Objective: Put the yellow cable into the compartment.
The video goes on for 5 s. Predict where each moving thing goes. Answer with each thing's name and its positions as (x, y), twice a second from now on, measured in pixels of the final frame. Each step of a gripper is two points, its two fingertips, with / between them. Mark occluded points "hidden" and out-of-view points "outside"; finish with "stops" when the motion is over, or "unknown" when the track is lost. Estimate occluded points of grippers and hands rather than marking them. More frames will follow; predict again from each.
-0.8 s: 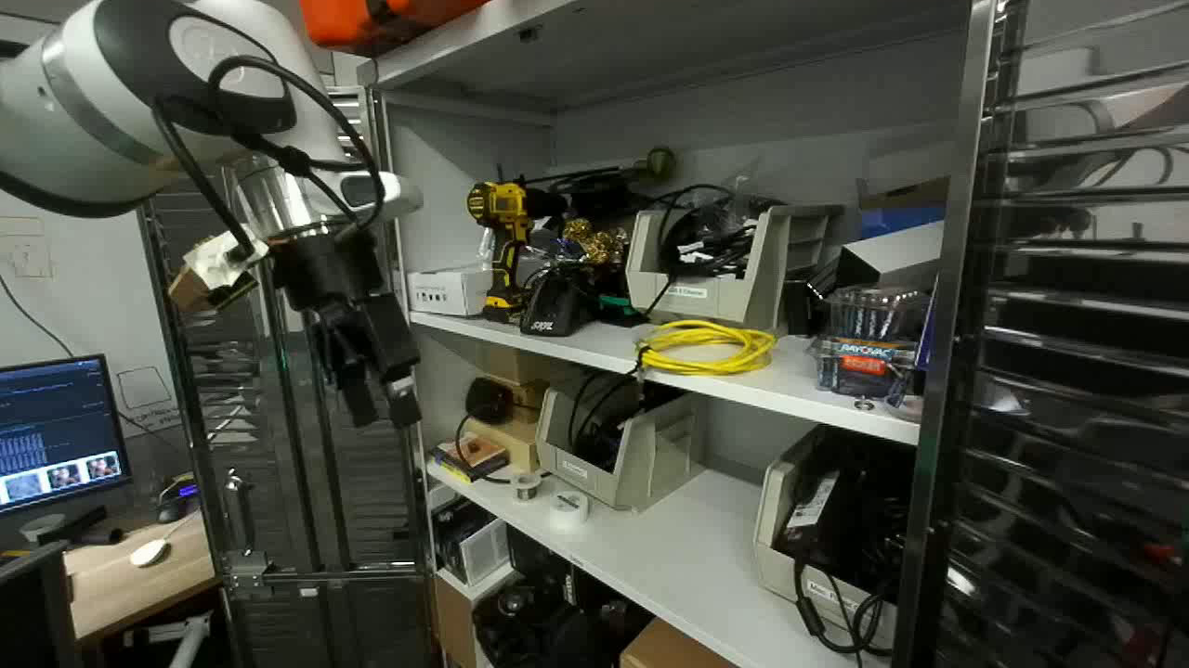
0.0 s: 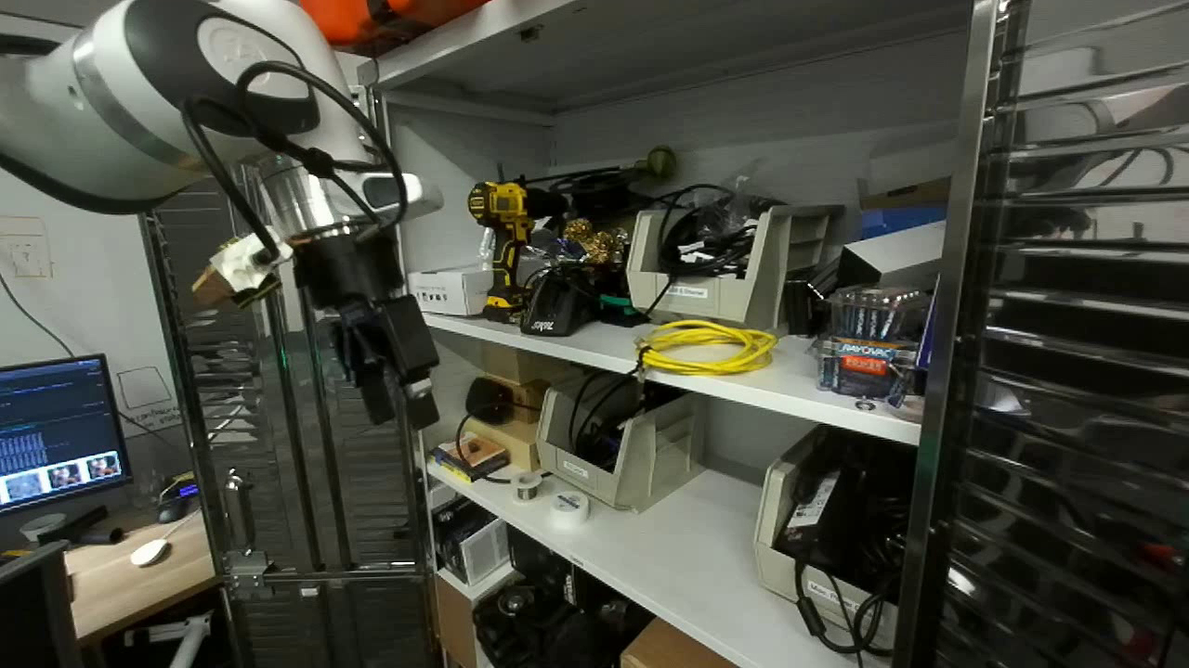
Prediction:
yellow coiled cable: (706, 347) (706, 347) (706, 347) (706, 347) (702, 347) (688, 348) (676, 340) (643, 284) (671, 195) (686, 210) (701, 225)
gripper: (430, 422)/(389, 420) (552, 420)/(517, 394) (623, 384)/(604, 346) (666, 375)/(659, 335) (668, 373)/(664, 344) (659, 382)/(659, 375) (667, 357)/(667, 351) (629, 292)/(628, 286) (643, 217)/(642, 212) (699, 190)/(698, 185) (711, 197)/(710, 193)

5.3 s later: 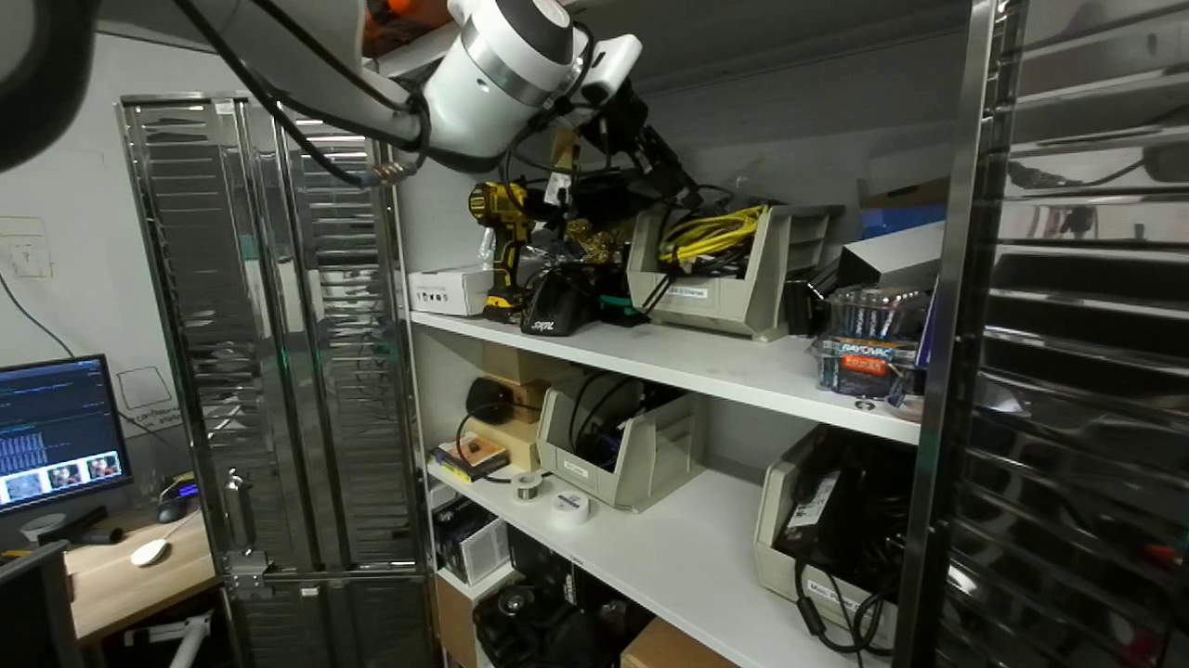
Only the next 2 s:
gripper: (700, 201)/(697, 192) (691, 214)/(681, 192) (600, 231)/(586, 212) (514, 288)/(494, 262) (397, 297)/(362, 269)

